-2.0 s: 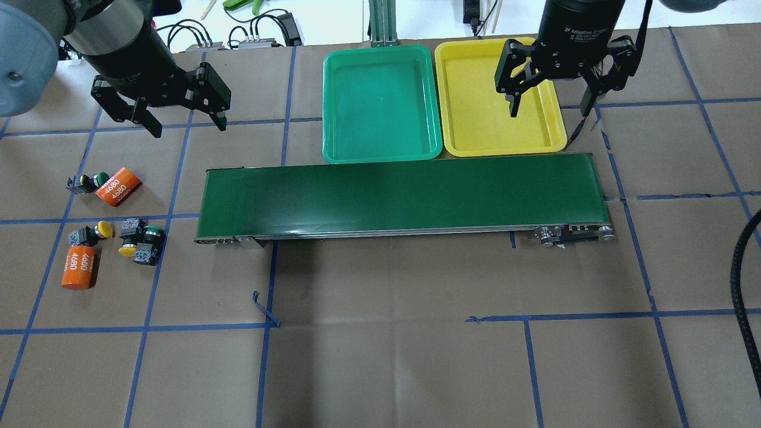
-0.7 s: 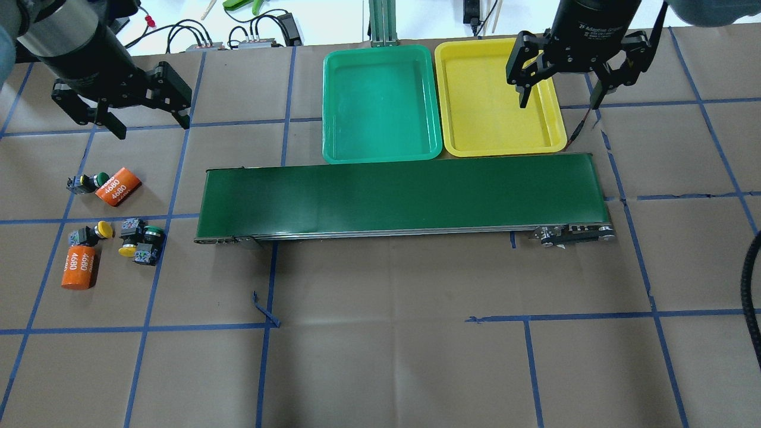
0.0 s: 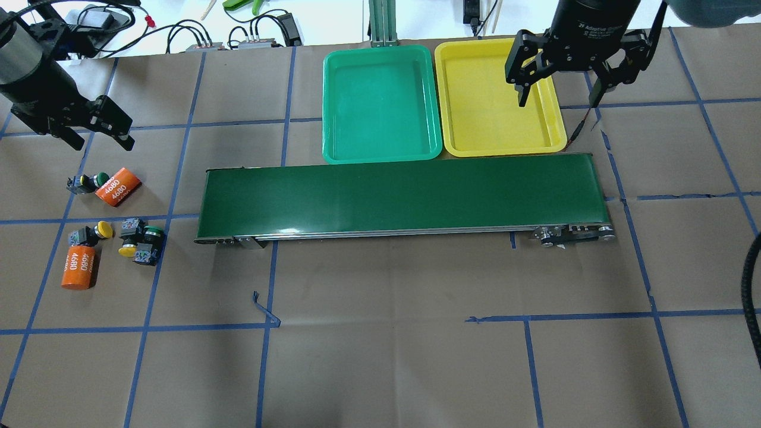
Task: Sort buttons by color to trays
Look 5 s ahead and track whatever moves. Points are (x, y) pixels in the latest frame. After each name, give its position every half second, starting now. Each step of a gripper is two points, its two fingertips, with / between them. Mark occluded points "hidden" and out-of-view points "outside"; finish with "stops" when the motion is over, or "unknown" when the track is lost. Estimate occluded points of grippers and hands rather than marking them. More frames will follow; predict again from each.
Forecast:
green push button: (149, 245) (149, 245) (149, 245) (147, 242) (144, 238) (141, 234) (148, 202) (174, 194) (205, 196) (235, 194) (262, 194)
robot's left gripper: (85, 148)/(131, 147) (101, 190)/(141, 191) (132, 220)/(168, 222) (145, 234)/(178, 237) (147, 236)/(172, 239) (142, 223)/(156, 224) (157, 190)/(170, 194) (202, 184)/(211, 195) (230, 186)/(230, 199) (251, 186)/(250, 200) (250, 170)/(249, 201)
robot's right gripper: (523, 102)/(588, 104) (523, 101)/(588, 103) (523, 101)/(588, 102) (524, 104)/(588, 103) (524, 104)/(588, 103) (524, 104)/(588, 103) (524, 105)/(588, 104) (524, 105)/(588, 103) (524, 105)/(588, 104) (524, 108)/(587, 104) (523, 124)/(582, 113)

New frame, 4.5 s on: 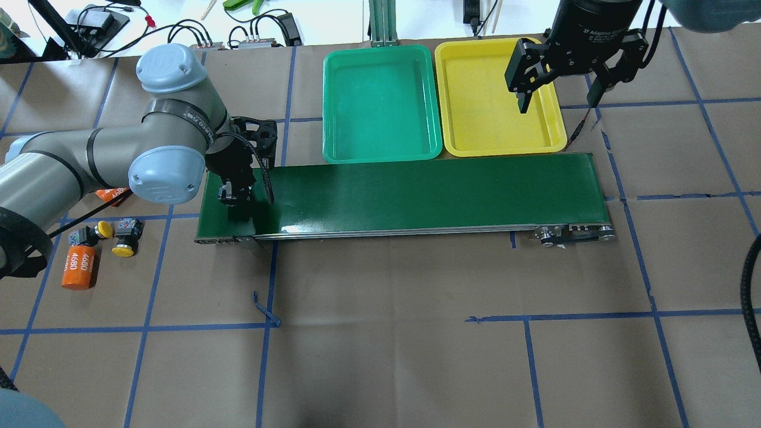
green push button: (238, 194) (264, 194) (290, 195) (316, 194) (342, 194) (368, 193) (387, 191) (417, 190) (444, 190) (467, 189) (486, 186)
yellow push button: (126, 237) (126, 237) (126, 237) (126, 237) (126, 237) (126, 237) (126, 237) (126, 233) (129, 207) (149, 180) (200, 172)
robot's left gripper: (252, 185)/(251, 201) (247, 167)/(247, 200) (184, 156)/(197, 190) (117, 183)/(148, 203) (110, 213)/(149, 216) (113, 226)/(150, 226) (120, 231)/(154, 229) (127, 227)/(144, 227) (126, 198)/(142, 203) (158, 167)/(166, 180) (219, 159)/(220, 175)
robot's right gripper: (524, 109)/(587, 105) (523, 125)/(582, 113) (528, 145)/(569, 116) (535, 163)/(546, 121) (519, 172)/(515, 127) (515, 178)/(510, 134) (487, 186)/(483, 143) (452, 193)/(451, 153) (442, 200)/(442, 162) (474, 203)/(472, 169) (490, 199)/(489, 183)

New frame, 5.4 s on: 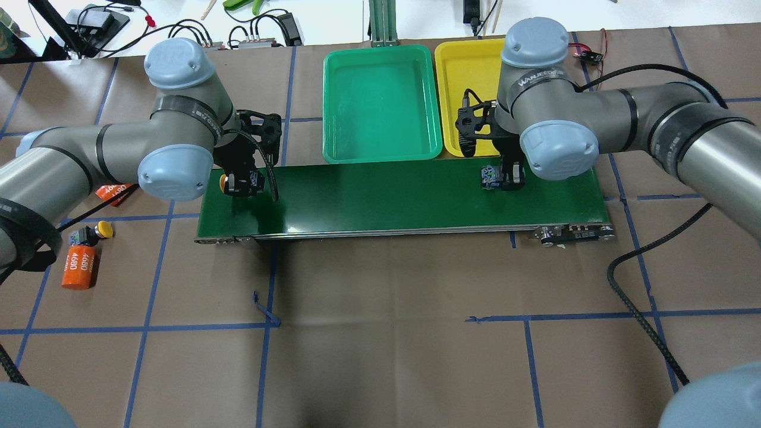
green push button: (501, 177) (466, 143) (432, 108) (406, 89) (400, 102) stops
yellow push button: (240, 183) (262, 188) (284, 192) (307, 195) (331, 194) (356, 193) (380, 192) (399, 191) (428, 190) (452, 187) (480, 179)
orange cylinder marked 4680: (118, 187) (118, 187) (118, 187) (118, 187) (118, 187) (117, 187) (117, 187) (123, 178) (161, 154) (224, 157) (253, 195)
robot's left gripper: (252, 173)/(251, 190) (258, 182)/(256, 203) (218, 149)/(226, 186) (133, 152)/(151, 182) (89, 161)/(113, 185) (105, 174)/(127, 195) (118, 185)/(131, 199) (119, 178)/(129, 190) (162, 149)/(168, 166) (238, 150)/(240, 170) (260, 191)/(259, 211)
robot's right gripper: (505, 188)/(504, 171) (510, 133)/(509, 115) (450, 90)/(451, 73) (406, 98)/(406, 82) (418, 104)/(417, 69) (472, 120)/(465, 83) (495, 158)/(487, 116) (452, 173)/(450, 134) (435, 194)/(434, 157) (447, 202)/(446, 167) (480, 188)/(478, 171)

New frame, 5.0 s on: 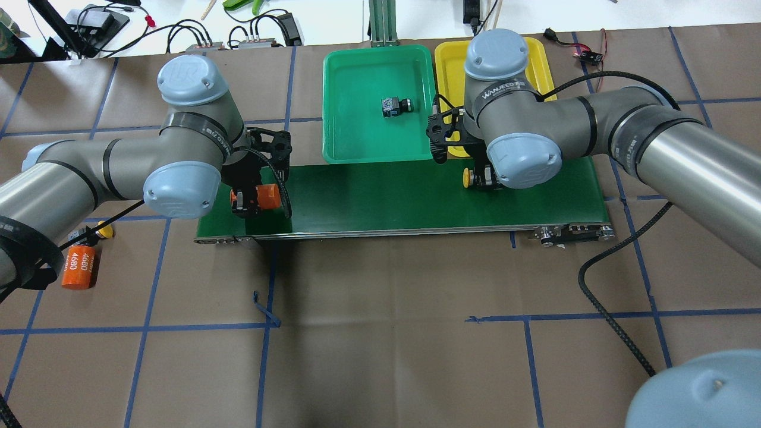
yellow push button: (483, 178) (521, 148) (514, 88) (500, 99) (486, 111) stops
orange cylinder marked 4680: (256, 199) (269, 202) (291, 194) (316, 194) (342, 195) (368, 194) (395, 193) (421, 191) (447, 190) (473, 189) (498, 188)
green push button: hidden hidden (88, 183) (88, 183) (88, 183) (88, 183) (88, 183) (88, 179) (105, 160) (166, 142) (206, 164)
robot's left gripper: (260, 192)/(259, 212) (253, 183)/(253, 212) (182, 155)/(192, 191) (104, 157)/(118, 189) (77, 159)/(84, 191) (76, 156)/(75, 188) (86, 160)/(81, 191) (91, 175)/(89, 188) (99, 159)/(97, 171) (183, 135)/(180, 147) (235, 171)/(232, 185)
robot's right gripper: (482, 187)/(480, 170) (516, 157)/(513, 140) (512, 96)/(509, 79) (489, 101)/(486, 85) (481, 107)/(477, 78) (506, 108)/(499, 70) (527, 148)/(519, 107) (531, 171)/(523, 129) (532, 172)/(523, 130) (530, 166)/(522, 123) (530, 164)/(522, 120)

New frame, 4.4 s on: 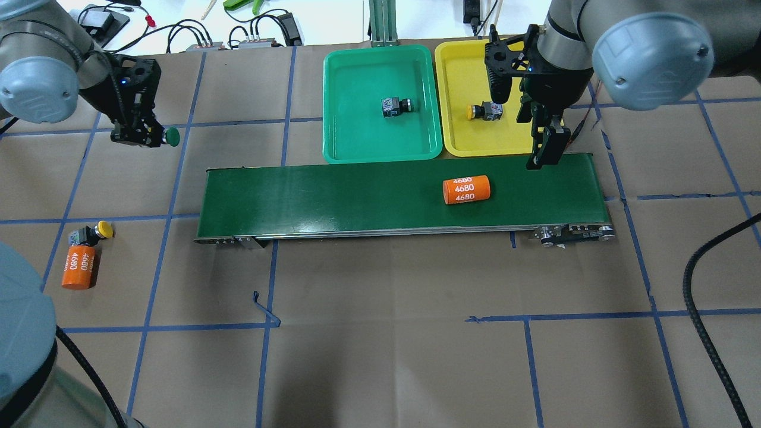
orange cylinder marked 4680: (466, 189) (492, 188) (517, 187) (543, 187) (569, 185) (597, 184) (635, 191) (649, 194) (649, 194) (649, 194) hidden
green push button: (156, 137) (196, 158) (235, 180) (269, 195) (293, 194) (319, 193) (344, 192) (368, 191) (391, 190) (414, 189) (440, 188)
orange cylinder marked 4680: (78, 267) (78, 267) (78, 267) (78, 267) (78, 267) (78, 267) (78, 267) (77, 270) (71, 270) (66, 250) (100, 208)
robot's left gripper: (159, 135)/(157, 148) (228, 162)/(225, 175) (244, 184)/(241, 198) (223, 161)/(221, 198) (153, 159)/(161, 197) (60, 199)/(83, 226) (53, 241)/(83, 255) (74, 259)/(101, 268) (80, 262)/(95, 267) (67, 241)/(81, 248) (114, 194)/(121, 210)
robot's right gripper: (531, 167)/(522, 124) (530, 165)/(521, 121) (532, 161)/(524, 117) (527, 164)/(518, 120) (522, 163)/(515, 119) (517, 165)/(511, 121) (489, 168)/(482, 124) (469, 169)/(463, 125) (450, 176)/(447, 134) (419, 195)/(420, 157) (428, 211)/(429, 172)

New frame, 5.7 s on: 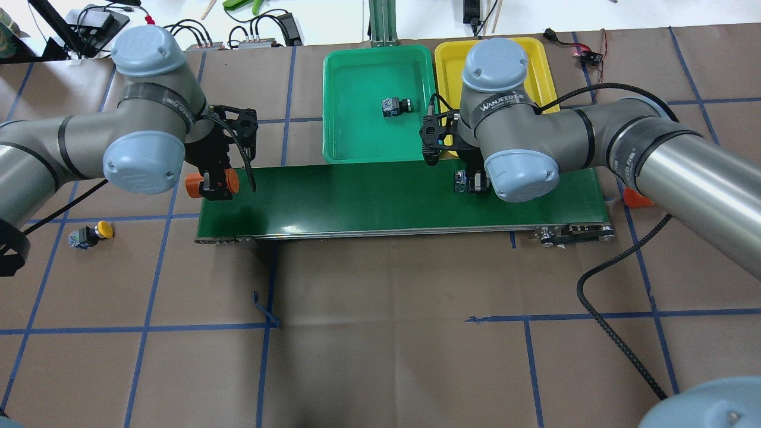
green push button: (474, 181) (487, 149) (474, 97) (440, 78) (386, 111) (379, 118) (373, 125) (369, 130) stops
orange cylinder marked 4680: (212, 184) (236, 195) (260, 199) (282, 196) (311, 195) (335, 194) (360, 192) (385, 191) (410, 190) (435, 190) (453, 189)
yellow push button: (90, 234) (90, 234) (90, 234) (90, 234) (90, 234) (90, 229) (90, 223) (111, 210) (183, 179) (237, 187) (254, 195)
robot's left gripper: (228, 176)/(227, 196) (245, 184)/(243, 208) (231, 168)/(230, 207) (143, 176)/(152, 211) (83, 200)/(93, 232) (89, 214)/(93, 246) (98, 226)/(100, 242) (110, 204)/(112, 219) (192, 172)/(191, 188) (248, 180)/(247, 196) (256, 178)/(254, 207)
robot's right gripper: (470, 188)/(470, 174) (488, 166)/(488, 151) (473, 104)/(473, 89) (432, 86)/(432, 73) (390, 102)/(392, 88) (414, 106)/(418, 72) (472, 106)/(471, 69) (518, 162)/(510, 121) (518, 179)/(510, 136) (523, 187)/(515, 143) (519, 175)/(512, 131)

